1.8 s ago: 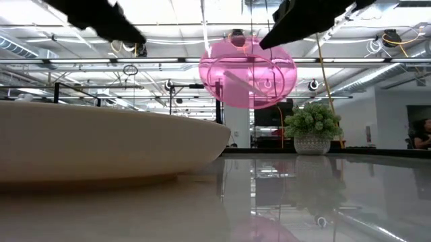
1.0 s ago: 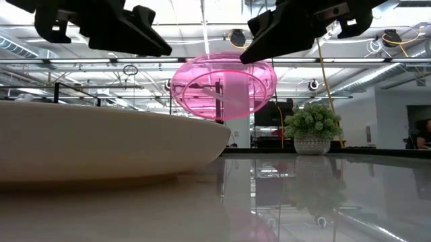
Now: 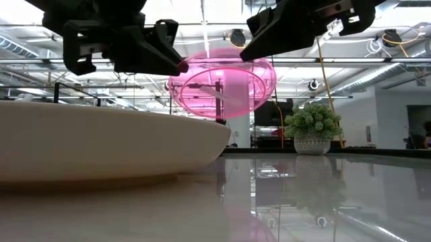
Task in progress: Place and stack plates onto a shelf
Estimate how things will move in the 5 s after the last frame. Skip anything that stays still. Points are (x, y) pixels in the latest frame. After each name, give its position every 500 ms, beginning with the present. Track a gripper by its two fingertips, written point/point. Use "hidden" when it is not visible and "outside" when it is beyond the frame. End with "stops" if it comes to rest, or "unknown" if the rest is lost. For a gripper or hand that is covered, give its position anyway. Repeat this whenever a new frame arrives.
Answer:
translucent pink plate: (223, 83) (223, 84) (223, 85) (212, 81) (186, 70) (161, 60) (137, 81) (125, 100) hidden hidden hidden
robot's left gripper: (185, 67)/(177, 70) (191, 72)/(184, 75) (189, 69)/(183, 71) (183, 73)/(183, 74) (178, 79)/(178, 79) (146, 52)/(146, 52) (136, 75)/(136, 75) (129, 93)/(129, 93) (129, 114)/(129, 114) (129, 122)/(130, 123) (126, 112)/(127, 112)
robot's right gripper: (239, 55)/(239, 55) (238, 55)/(238, 55) (240, 58)/(240, 58) (233, 50)/(232, 50) (236, 8)/(230, 18) outside/(239, 6) outside/(238, 8) outside/(236, 6) outside/(237, 6) outside/(237, 6) (227, 14)/(223, 23)

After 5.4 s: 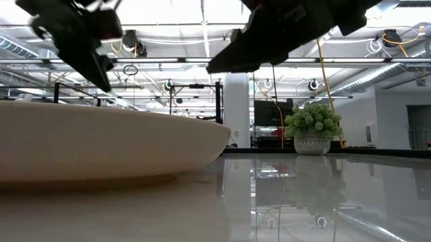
cream plate: hidden hidden hidden hidden hidden hidden (154, 78) (169, 72) (175, 91) (180, 108) (182, 115)
robot's left gripper: (109, 92)/(105, 88) (81, 95)/(53, 87) (72, 134)/(41, 140) (65, 154)/(51, 159) (73, 151)/(72, 152) (92, 111)/(91, 111) (126, 75)/(126, 75) (155, 73)/(154, 73) (164, 91)/(163, 91) (173, 109)/(172, 109) (177, 108)/(176, 110)
robot's right gripper: (209, 64)/(205, 69) (209, 66)/(205, 72) (209, 66)/(205, 71) (209, 66)/(205, 71) (210, 68)/(206, 73) (214, 69)/(210, 74) (234, 42)/(227, 48) stops

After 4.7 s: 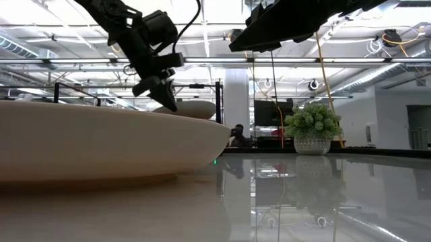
cream plate: (182, 112) (182, 118) (182, 123) stops
cream plate: (94, 143) (94, 143) (94, 143) (94, 143) (94, 143) (94, 143) (105, 146) (133, 148) (148, 111) (155, 85) (157, 78)
robot's left gripper: (175, 109)/(175, 110) (178, 107)/(176, 110) (181, 103)/(179, 107) (168, 90)/(164, 91) (137, 82)/(124, 78) (105, 65)/(83, 59) (102, 60)/(78, 55) (107, 54)/(84, 47) (88, 33)/(53, 20) (92, 34)/(20, 23) (94, 67)/(66, 72)
robot's right gripper: (235, 40)/(227, 47) (235, 41)/(228, 47) (235, 41)/(228, 47) (247, 25)/(236, 33) (239, 44)/(223, 52) (231, 99)/(207, 99) (231, 135)/(219, 133) (219, 135)/(218, 134) (214, 97)/(214, 97) (213, 74)/(213, 74) (216, 63)/(216, 63)

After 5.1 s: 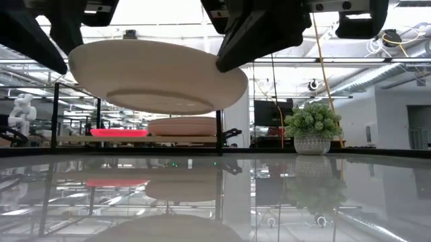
cream plate: (158, 77) (153, 78) (156, 73) (164, 67) (175, 54) (177, 61) (176, 84) (181, 99) (182, 112) (183, 115) (183, 119)
robot's left gripper: (87, 68)/(68, 71) (83, 74)/(80, 75) (92, 74)/(89, 74) (110, 65)/(108, 65) (146, 45)/(145, 46) (160, 59)/(160, 60) (167, 80)/(167, 80) (174, 101)/(174, 101) (179, 110)/(179, 110) (181, 108)/(180, 109) (177, 81)/(177, 82)
robot's right gripper: (215, 64)/(215, 64) (213, 64)/(211, 64) (199, 31)/(191, 37) outside outside outside outside outside outside outside outside

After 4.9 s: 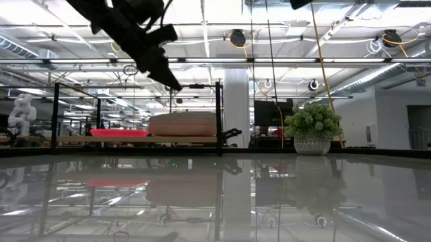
robot's left gripper: (180, 88)/(180, 90) (157, 42)/(153, 34) (120, 47)/(116, 44) (104, 59)/(104, 59) (96, 61)/(95, 60) (89, 47)/(89, 47) (89, 50)/(89, 50) (81, 38)/(80, 38) (82, 42)/(82, 42) stops
robot's right gripper: outside outside (321, 22)/(321, 22) (337, 63)/(337, 63) (342, 70)/(342, 70) (346, 69)/(346, 69) (350, 65)/(350, 65) (353, 66)/(353, 66) (355, 61)/(355, 61) (362, 48)/(362, 48) (351, 54)/(351, 54)

